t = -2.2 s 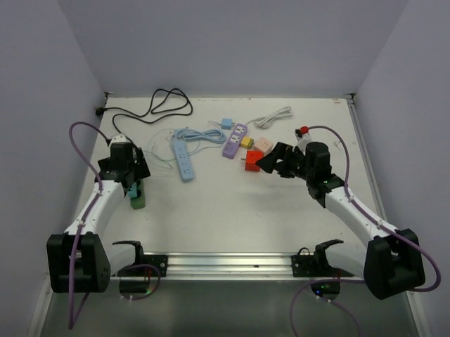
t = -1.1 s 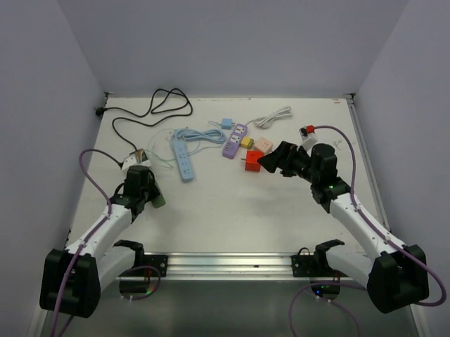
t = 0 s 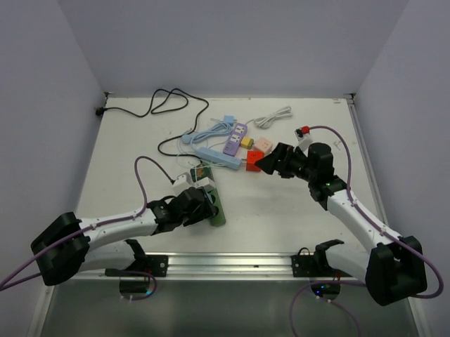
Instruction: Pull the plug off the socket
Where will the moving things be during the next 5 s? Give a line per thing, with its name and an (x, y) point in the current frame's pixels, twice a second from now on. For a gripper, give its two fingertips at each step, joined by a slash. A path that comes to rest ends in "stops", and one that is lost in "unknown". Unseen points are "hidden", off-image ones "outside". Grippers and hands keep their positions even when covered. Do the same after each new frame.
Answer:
white plug: (205, 185) (209, 185) (209, 185) (209, 185) (211, 184) (213, 184) (211, 186) (211, 187) (211, 188) (210, 190) (212, 192)
robot's left gripper: (199, 215)/(215, 209) (194, 186)/(218, 182) (158, 155)/(184, 149) (153, 166)/(179, 162) (161, 177)/(185, 172) (176, 200)/(197, 195) (189, 199)/(206, 194) (191, 196)/(207, 192) (193, 195)/(209, 190) (194, 188)/(210, 182) (196, 191)/(211, 186)
robot's right gripper: (256, 163)/(271, 165) (255, 168)/(270, 169) (221, 200)/(238, 191) (206, 212)/(223, 202) (210, 211)/(217, 208) (219, 208)/(225, 205) (217, 212)/(223, 209) (216, 212)/(222, 209) (217, 213)/(223, 210) stops

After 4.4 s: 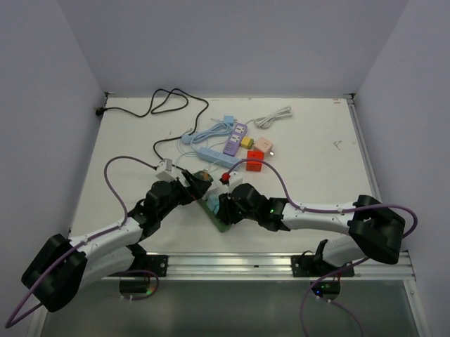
green power strip: (207, 203) (210, 203) (212, 204) (213, 205) (214, 205) (214, 204) (214, 204) (214, 204) (215, 203) (218, 203) (220, 202)
teal plug: (218, 209) (220, 209) (221, 209) (224, 210) hidden (225, 209) hidden (226, 207) hidden (228, 205) (252, 188)
white plug: (210, 190) (212, 192) (213, 192) (214, 191) (214, 191) (216, 190) (215, 191) (217, 189) stops
robot's left gripper: (194, 188)/(209, 182) (195, 191)/(211, 186) (199, 190)/(214, 185) (198, 193)/(212, 188) (200, 193)/(214, 188) stops
robot's right gripper: (217, 215)/(222, 212) (219, 216)/(224, 212) (222, 215)/(227, 211) (224, 215)/(230, 211) (224, 217)/(229, 212) (226, 215)/(232, 211) (224, 216)/(230, 212) (226, 215)/(232, 211) (224, 216)/(230, 211) (223, 213)/(229, 209) (234, 199)/(240, 196)

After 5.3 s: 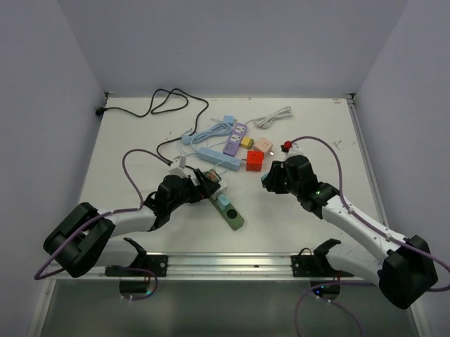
teal plug: (266, 179) (270, 169) (270, 166) (269, 165) hidden (269, 165) stops
robot's right gripper: (263, 181)/(270, 181) (272, 166)/(278, 168) (270, 160)/(277, 164) (258, 163)/(269, 163) (227, 204)/(239, 193) (217, 213)/(229, 201) (217, 207)/(223, 201) (219, 205)/(225, 200) (221, 205)/(226, 201) (225, 207)/(231, 202) (226, 204)/(232, 200)

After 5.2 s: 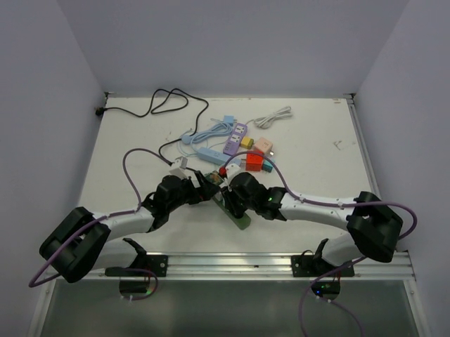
robot's left gripper: (202, 192)/(218, 188) (202, 191)/(218, 188) (203, 191)/(218, 188) (203, 192)/(218, 189) (201, 191)/(218, 188) (195, 189)/(214, 189) (194, 184)/(214, 187) (186, 173)/(208, 176) (182, 179)/(204, 183) (184, 181)/(206, 185) (189, 180)/(211, 183)
robot's right gripper: (226, 205)/(231, 201) (227, 204)/(233, 200) (226, 206)/(231, 201) (228, 195)/(234, 191) (241, 181)/(248, 179) (235, 177)/(241, 176) (234, 176)/(245, 174) (237, 174)/(251, 170) (220, 196)/(239, 183) (216, 197)/(234, 183) (215, 196)/(231, 184)

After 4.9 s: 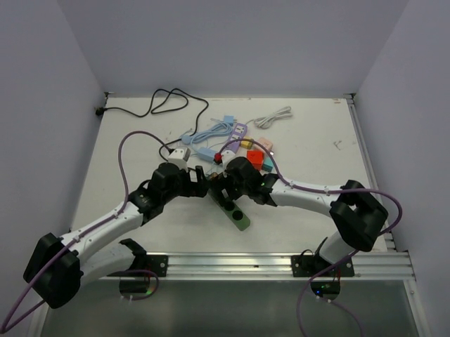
green power strip: (226, 203) (226, 203) (226, 203) (231, 206) (232, 207) (233, 208) (233, 209) (233, 209) (233, 209) (232, 210) (229, 210)
robot's left gripper: (188, 180)/(209, 183) (191, 180)/(212, 182) (192, 182)/(213, 183) (195, 185)/(214, 186) (196, 185)/(216, 185) (198, 184)/(217, 185) (200, 183)/(219, 184) (200, 182)/(219, 182) stops
robot's right gripper: (215, 197)/(232, 184) (215, 195)/(227, 186) (216, 195)/(228, 187) (220, 199)/(232, 189) (220, 201)/(232, 191) (221, 200)/(233, 191) (223, 201)/(235, 192) (225, 199)/(236, 191) (222, 202)/(234, 193) (223, 199)/(235, 191) (220, 202)/(232, 193)

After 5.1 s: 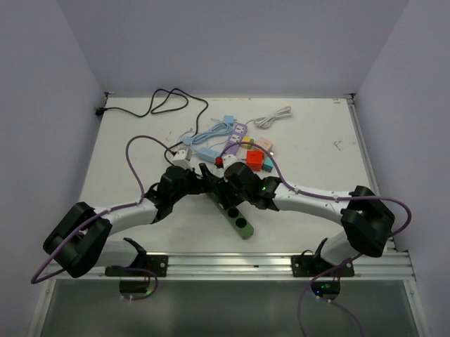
green power strip: (229, 210) (229, 211) (228, 209) (228, 209) (228, 208) (226, 211) (226, 210) (225, 211) (225, 210) (224, 212) (220, 216)
white plug: hidden hidden (226, 199) (225, 199) (227, 197) hidden (225, 200) (224, 200) (226, 196) (241, 189) (271, 182)
robot's right gripper: (220, 199)/(232, 192) (218, 203)/(230, 194) (221, 197)/(232, 190) (218, 199)/(230, 190) (221, 194)/(232, 188) (219, 200)/(231, 191) (220, 198)/(232, 191) (220, 199)/(230, 193) (222, 195)/(232, 190) (233, 182)/(244, 177) (263, 177)/(276, 176)

